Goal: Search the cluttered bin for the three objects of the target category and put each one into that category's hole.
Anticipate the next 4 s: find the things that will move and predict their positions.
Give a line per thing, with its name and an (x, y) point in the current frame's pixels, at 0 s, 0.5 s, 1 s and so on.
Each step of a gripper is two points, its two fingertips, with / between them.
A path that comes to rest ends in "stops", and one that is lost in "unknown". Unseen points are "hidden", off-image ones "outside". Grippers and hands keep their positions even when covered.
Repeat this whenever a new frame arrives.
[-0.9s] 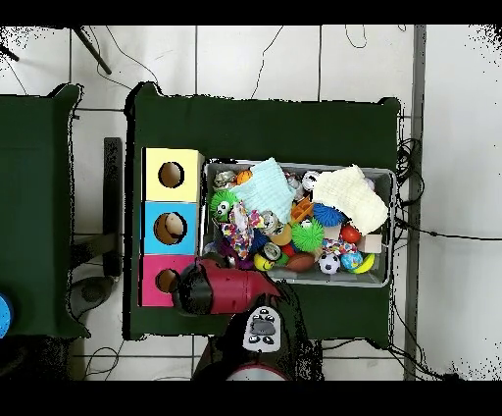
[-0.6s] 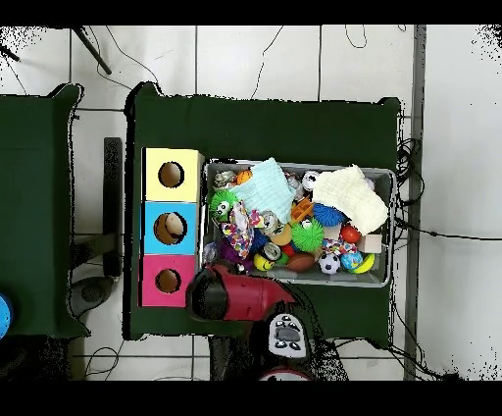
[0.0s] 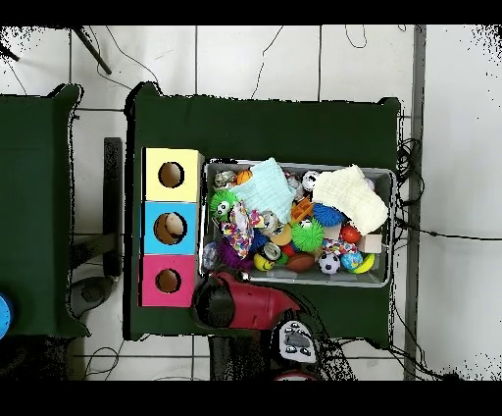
gripper: (227, 271)/(242, 270) (227, 271)/(242, 270) (226, 270)/(241, 270) (226, 270)/(240, 269) (226, 269)/(240, 269) (227, 268)/(241, 268) (227, 264)/(242, 265) (234, 263)/(235, 263) (235, 263)/(235, 263)

